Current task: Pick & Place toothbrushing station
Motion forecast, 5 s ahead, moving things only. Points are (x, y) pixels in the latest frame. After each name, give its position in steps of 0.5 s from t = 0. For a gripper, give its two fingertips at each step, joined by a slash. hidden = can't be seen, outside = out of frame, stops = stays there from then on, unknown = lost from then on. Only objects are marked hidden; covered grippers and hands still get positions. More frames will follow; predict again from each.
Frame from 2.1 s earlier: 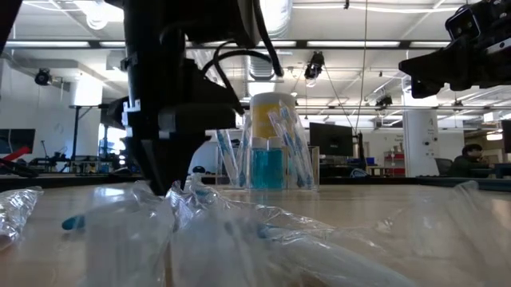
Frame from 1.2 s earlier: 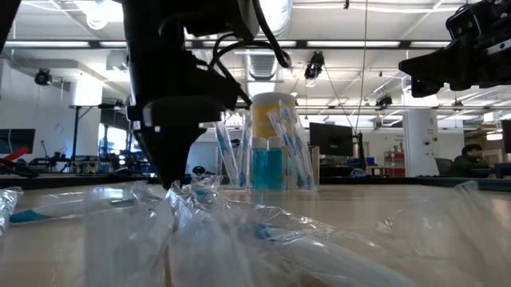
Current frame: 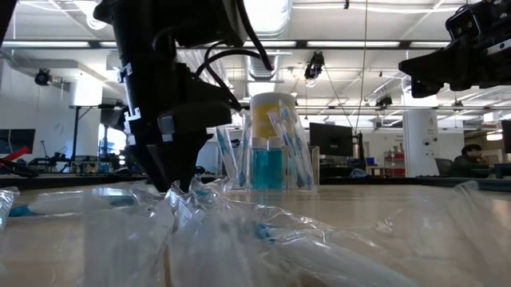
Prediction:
wrapped blue and white toothbrush: (115, 203) (117, 195) (152, 119) (180, 104) (209, 89) (237, 74) (231, 115) (225, 138) (224, 141) (227, 141) (230, 142)
robot's left gripper: (166, 209)/(181, 216) (169, 215)/(170, 216) (194, 100)/(194, 100) (188, 2)/(188, 2) (198, 42)/(198, 42) (235, 50)/(235, 50) (231, 100)/(231, 100) (225, 122)/(225, 122) (220, 132)/(220, 132) (221, 108)/(228, 100) (188, 35)/(185, 24)

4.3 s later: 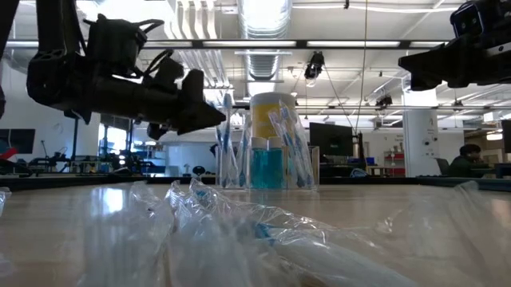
wrapped blue and white toothbrush: (225, 140) (229, 142) (233, 143) stops
robot's left gripper: (219, 123)/(224, 119) (213, 59)/(208, 41) (161, 64)/(161, 64) (154, 84)/(153, 84) (139, 71)/(139, 70) (123, 104)/(123, 104) (121, 101)/(121, 101) (123, 83)/(123, 82) (121, 120)/(121, 120) (119, 133)/(119, 133) (123, 132)/(123, 132)
robot's right gripper: (399, 62)/(399, 62) (399, 67)/(399, 67) (399, 66)/(399, 67) (396, 61)/(395, 61) (390, 56)/(390, 56) (390, 54)/(390, 54) (391, 52)/(390, 53) (391, 52)/(391, 52) (387, 98)/(387, 98) (380, 117)/(380, 117) (374, 119)/(374, 119)

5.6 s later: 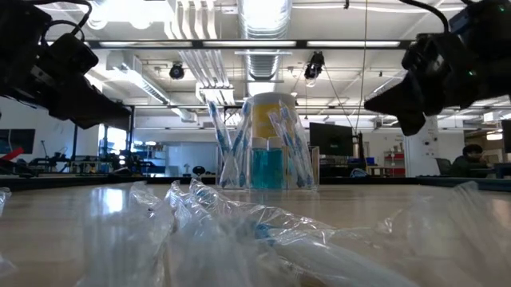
wrapped blue and white toothbrush: (297, 245) (297, 245) (297, 245) (298, 245) (304, 245) (319, 243) (316, 208) (283, 123) hidden hidden hidden
wrapped purple and white toothbrush: (129, 241) (129, 241) (129, 241) (129, 241) (130, 241) (132, 241) (124, 243) (99, 249) (89, 252) stops
wrapped blue and white toothbrush: (214, 242) (214, 242) (214, 242) (214, 242) (220, 242) (230, 244) (221, 245) (193, 242) (182, 242) stops
robot's left gripper: (124, 124)/(124, 124) (125, 118)/(124, 117) (123, 120)/(122, 119) (111, 124)/(110, 124) (106, 130)/(104, 130) (105, 130)/(103, 129) (104, 130)/(103, 130) (103, 122)/(101, 122) (104, 67)/(103, 66) (103, 51)/(102, 51) (125, 44)/(125, 43)
robot's right gripper: (364, 106)/(364, 106) (335, 83)/(335, 83) (259, 66)/(259, 67) (220, 153)/(242, 162) (218, 186)/(266, 191) (239, 202)/(279, 199) (277, 242)/(293, 233) (263, 164)/(263, 163) outside outside outside

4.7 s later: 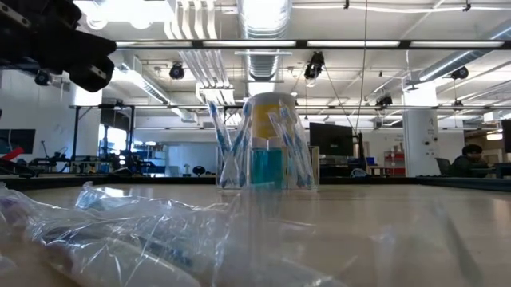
wrapped blue and white toothbrush: hidden hidden (439, 19) (441, 20) (443, 22) (439, 19) (430, 16) (421, 12) (369, 7) (313, 28) (288, 65)
robot's left gripper: (114, 58)/(112, 57) (130, 46)/(130, 46) (136, 59)/(136, 59) (136, 60)/(135, 59) (136, 60)/(135, 59) (136, 60)/(135, 59) (136, 60)/(135, 59) (136, 60)/(135, 59) (136, 60)/(135, 59) (136, 58)/(135, 56) (135, 64)/(134, 62)
robot's right gripper: outside outside (436, 1)/(435, 2) (437, 1)/(436, 2) (440, 3)/(438, 4) (441, 2)/(440, 3) (442, 2)/(440, 3) outside outside (309, 13)/(309, 14) (286, 60)/(286, 60)

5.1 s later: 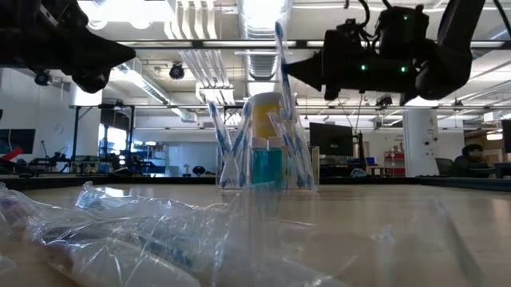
wrapped blue and white toothbrush: (285, 73) (289, 115) (291, 132) (288, 135) (285, 138) stops
robot's left gripper: (135, 64)/(134, 62) (135, 64)/(134, 62) (135, 64)/(134, 62) (135, 64)/(134, 62) (134, 63)/(133, 61) (133, 63)/(132, 61) (132, 65)/(131, 63) (132, 64)/(130, 62) (131, 47)/(129, 45) (79, 49)/(57, 32) (9, 119)/outside
robot's right gripper: (285, 67)/(285, 67) (290, 106)/(290, 107) (293, 121)/(293, 121) (292, 138)/(292, 138) (289, 127)/(292, 129) (311, 61)/(313, 70) (384, 38)/(384, 38) (404, 52)/(404, 52) (402, 60)/(402, 60) (402, 74)/(402, 74) (401, 75)/(401, 75)

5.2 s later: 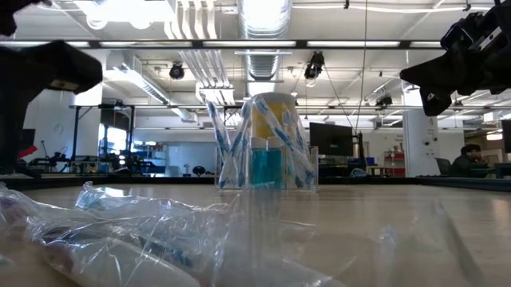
wrapped orange and white toothbrush: (2, 215) (5, 229) (20, 223) (61, 173) (115, 105) (182, 55) (224, 51) (236, 50) (243, 48) (256, 41) (266, 35)
wrapped purple and white toothbrush: (89, 252) (93, 252) (152, 236) (188, 225) (184, 225) stops
wrapped blue and white toothbrush: (182, 242) (185, 242) (239, 226) (275, 216) (279, 218) stops
robot's left gripper: (3, 154)/outside outside outside outside (53, 103)/(53, 103) (141, 48)/(140, 49) (189, 30)/(189, 30) (202, 28)/(202, 28) (202, 29)/(202, 29) outside/(194, 4) outside
robot's right gripper: (401, 74)/(401, 75) (397, 76)/(397, 76) (397, 76)/(397, 76) (397, 72)/(397, 73) (395, 53)/(394, 54) (371, 60)/(371, 60) (314, 49)/(313, 60) (242, 35)/(245, 57) (219, 49)/(222, 61) (227, 49)/(227, 50) (243, 23)/(243, 24)

